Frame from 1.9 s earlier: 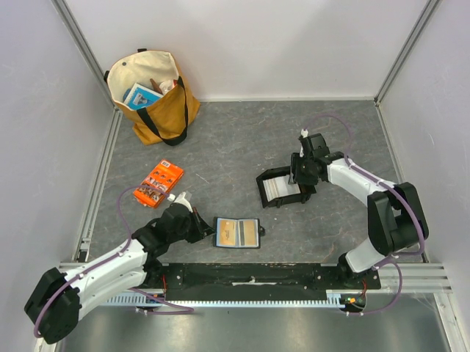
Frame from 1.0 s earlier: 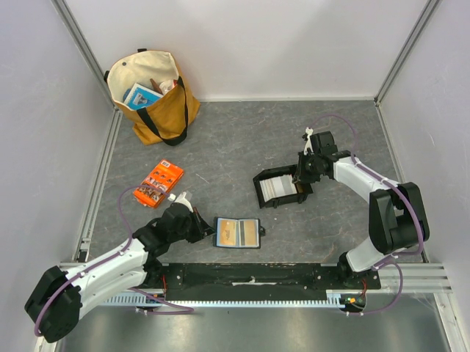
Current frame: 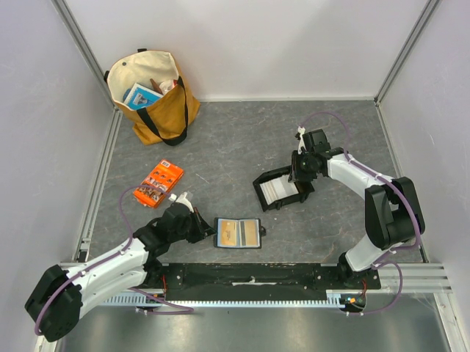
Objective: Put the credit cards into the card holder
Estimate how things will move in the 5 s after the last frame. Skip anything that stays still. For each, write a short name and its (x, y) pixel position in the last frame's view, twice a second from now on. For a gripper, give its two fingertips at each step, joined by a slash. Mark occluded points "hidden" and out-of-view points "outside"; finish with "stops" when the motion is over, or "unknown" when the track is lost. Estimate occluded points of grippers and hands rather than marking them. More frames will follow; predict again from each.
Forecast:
gold credit card: hidden (297, 184) (297, 184) (297, 184) (297, 184) (297, 184) (298, 184) (299, 183) (299, 181) (282, 186) (234, 214)
robot's right gripper: (289, 180)/(294, 180) (291, 181)/(291, 181) (295, 180)/(295, 180) (297, 179)/(297, 179) (296, 179)/(296, 179) (298, 178)/(298, 178) (298, 180)/(298, 180) (302, 180)/(302, 180) (301, 182)/(301, 182) (287, 168)/(287, 168) (233, 211)/(233, 211)

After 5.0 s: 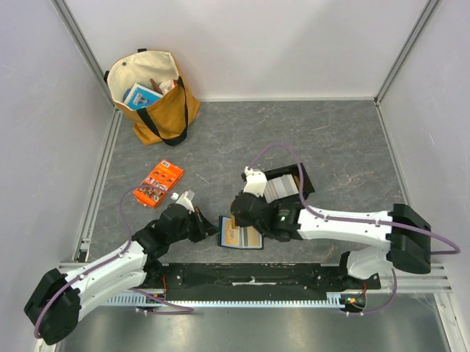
gold credit card: (234, 214) hidden hidden hidden hidden hidden hidden (255, 226) (253, 227) (256, 225) (247, 228)
robot's right gripper: (235, 210)/(235, 210) (227, 213)/(227, 213) (226, 215)/(226, 215) (219, 218)/(219, 218) (223, 218)/(223, 218) (237, 215)/(237, 215) (253, 213)/(253, 213) (256, 218)/(256, 218) (251, 222)/(251, 222) (258, 220)/(258, 220) (248, 224)/(248, 224)

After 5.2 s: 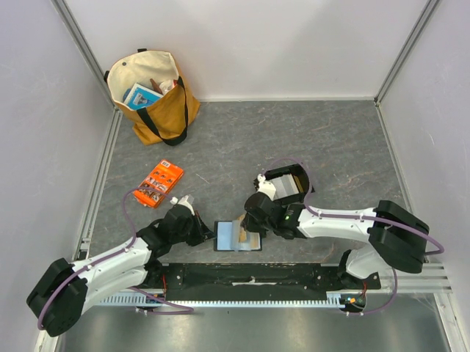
gold credit card: (243, 229) (239, 228) (238, 229) (241, 233) (239, 233) (237, 233) (237, 234) (234, 235) (232, 236) (227, 236) (225, 234)
robot's right gripper: (242, 224)/(242, 224) (226, 220)/(226, 220) (243, 227)/(243, 227) (242, 229)/(242, 229) (242, 231)/(242, 231) (238, 230)/(238, 230) (242, 232)/(242, 232) (235, 233)/(235, 233) (234, 228)/(243, 231) (227, 233)/(235, 234) (226, 234)/(232, 234)

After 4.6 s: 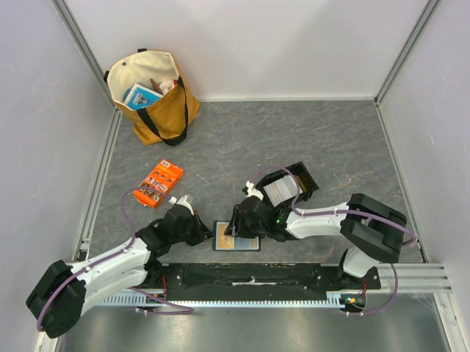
black folding card holder: (236, 235) (236, 235) (241, 234) (247, 234) stops
robot's left gripper: (215, 235)/(215, 235) (213, 234)/(213, 234) (221, 226)/(221, 226) (236, 225)/(236, 225) (249, 230)/(249, 230) (246, 218)/(249, 219) (244, 233)/(244, 233) stops
robot's right gripper: (225, 233)/(233, 234) (226, 233)/(236, 232) (256, 227)/(269, 228) (262, 228)/(278, 229) (269, 224)/(282, 227) (275, 227)/(282, 228) (271, 232)/(272, 232) (264, 234)/(264, 234) (262, 235)/(262, 235) stops

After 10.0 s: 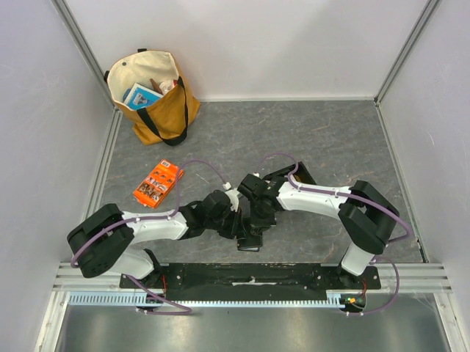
robot's left gripper: (246, 236)/(246, 236) (244, 236)/(244, 236) (247, 231)/(249, 231) (251, 229)/(253, 230) stops
robot's right gripper: (256, 233)/(257, 233) (257, 233)/(257, 233) (256, 233)/(257, 233) (256, 233)/(257, 233) (256, 233)/(257, 233) (257, 232)/(257, 232) (256, 232)/(257, 232) (256, 231)/(256, 231) (255, 230)/(256, 230) (252, 220)/(252, 220) (252, 220)/(252, 220)

